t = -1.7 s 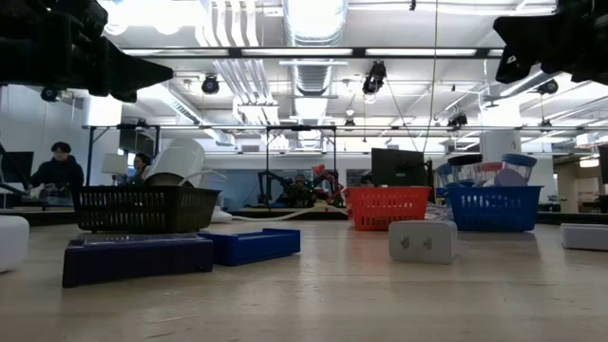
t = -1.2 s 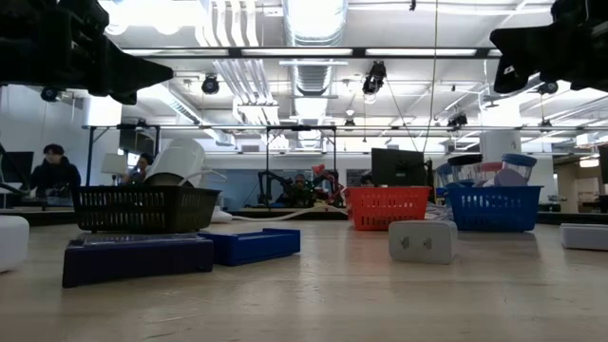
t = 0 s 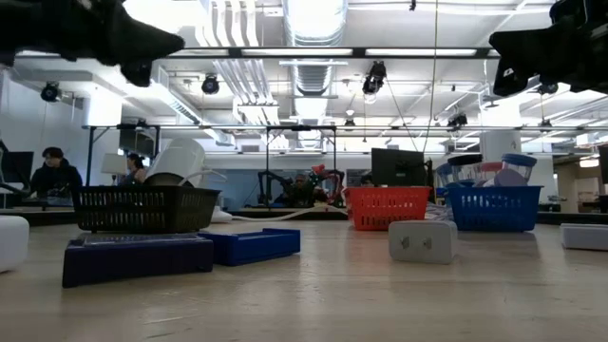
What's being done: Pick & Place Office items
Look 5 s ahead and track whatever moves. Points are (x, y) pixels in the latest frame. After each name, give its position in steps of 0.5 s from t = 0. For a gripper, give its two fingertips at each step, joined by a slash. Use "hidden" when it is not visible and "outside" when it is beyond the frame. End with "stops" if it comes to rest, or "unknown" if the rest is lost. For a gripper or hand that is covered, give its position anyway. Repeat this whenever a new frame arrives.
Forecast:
blue plastic tray: (249, 246) (249, 246) (249, 246) (249, 246) (244, 245) (248, 236) (262, 161) (225, 14) (182, 54) (171, 55) (173, 48)
robot's left gripper: (181, 44)/(180, 43) (243, 28)/(242, 26) (249, 148)/(259, 134) (276, 212)/(310, 217) (242, 243)/(267, 264) (254, 261)/(267, 276) (293, 170)/(295, 169) outside (194, 53)/(191, 40) (181, 53)/(176, 40) (180, 55)/(175, 43)

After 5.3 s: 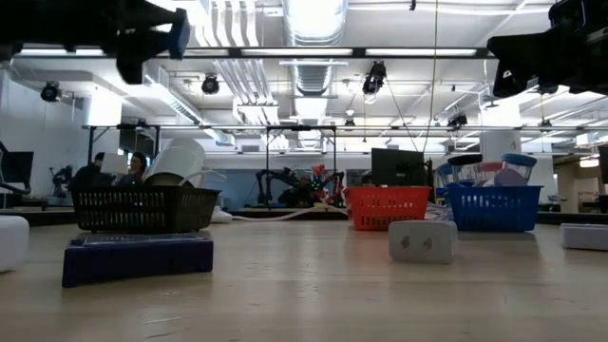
blue plastic tray: (179, 34) (266, 45) (343, 84) (375, 168) hidden hidden hidden hidden hidden hidden hidden
robot's left gripper: (186, 39)/(183, 23) (261, 4)/outside (341, 86)/(350, 81) (384, 158)/(394, 155) (386, 201)/(397, 200) (379, 190)/(398, 187) (316, 50)/(319, 34) (190, 32)/(190, 32) (161, 40)/(161, 40) (162, 62)/(162, 61) (162, 69)/(161, 68)
robot's right gripper: (490, 43)/(490, 43) (487, 45)/(487, 45) (487, 46)/(487, 46) (486, 47)/(486, 47) (484, 52)/(484, 52) (484, 52)/(484, 52) (485, 51)/(485, 51) (482, 50)/(482, 50) (483, 50)/(483, 50) (482, 63)/(482, 63) (483, 62)/(483, 62)

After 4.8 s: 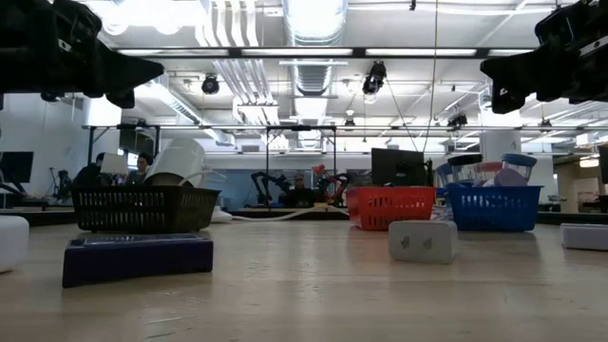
white wall charger: (423, 241) (423, 241) (423, 241) (423, 241) (423, 241) (423, 241) hidden hidden hidden hidden (493, 3)
robot's right gripper: (482, 67)/(482, 67) (483, 42)/(483, 42) (451, 30)/(439, 41) (464, 13)/(417, 42) (427, 83)/(376, 108) (459, 172)/(389, 186) (461, 237)/(398, 239) (436, 211)/(397, 214) (395, 1)/(367, 18) outside outside

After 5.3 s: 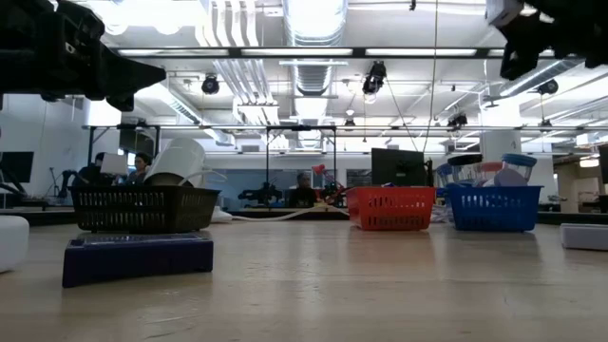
white wall charger: (503, 8) (501, 16) (485, 18) (407, 15) (277, 42) (201, 98) hidden hidden hidden hidden hidden
robot's left gripper: (165, 74)/(164, 73) (165, 74)/(164, 74) (165, 76)/(165, 76) (167, 78)/(166, 78) (167, 76)/(166, 76) (165, 56)/(165, 55) (165, 58)/(165, 58) (165, 58)/(165, 58) (166, 64)/(165, 63) stops
robot's right gripper: outside/(490, 9) (506, 5)/(488, 22) (493, 18)/(478, 34) (412, 10)/(407, 24) (275, 32)/(276, 43) (195, 104)/(200, 111) (183, 141)/(188, 146) (181, 141)/(190, 150) outside/(228, 9) outside outside

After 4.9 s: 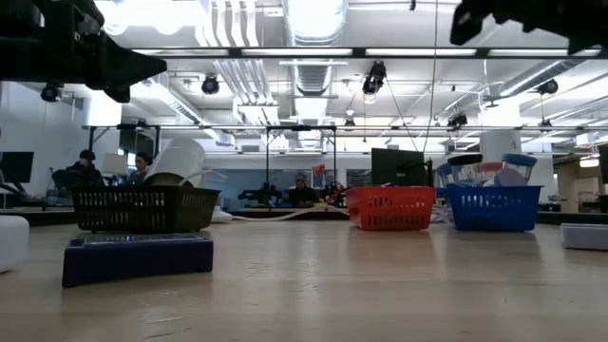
white plastic tray: (597, 237) (597, 237) (597, 237) (597, 237) (597, 237) (597, 237) (597, 237) (597, 237) (597, 237) (597, 237) (579, 237)
robot's right gripper: outside outside (463, 28)/(463, 28) (467, 35)/(467, 35) (467, 78)/(467, 78) (500, 70)/(483, 85) (486, 49)/(460, 73) (565, 106)/(518, 129) outside/(553, 196) outside/(573, 240) outside/(564, 248)

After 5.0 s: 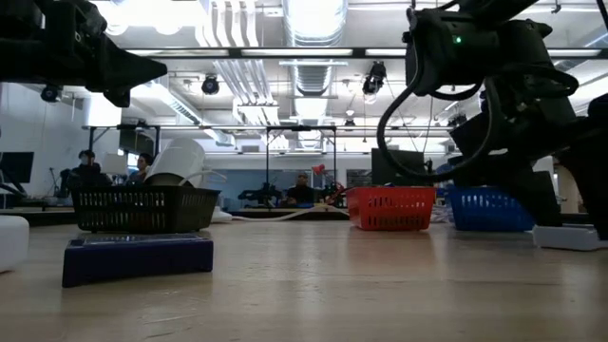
white plastic tray: (579, 237) (534, 237) (499, 237) (465, 234) (396, 60) (412, 14) (453, 10) (493, 7) (483, 20) (473, 33) (465, 44)
robot's right gripper: outside/(564, 248) (549, 246)/(521, 249) (520, 246)/(472, 246) (501, 246)/(471, 243) (400, 71)/(384, 83) outside outside outside/(480, 12) (500, 12)/(485, 23) (497, 19)/(483, 31) (456, 50)/(453, 58)

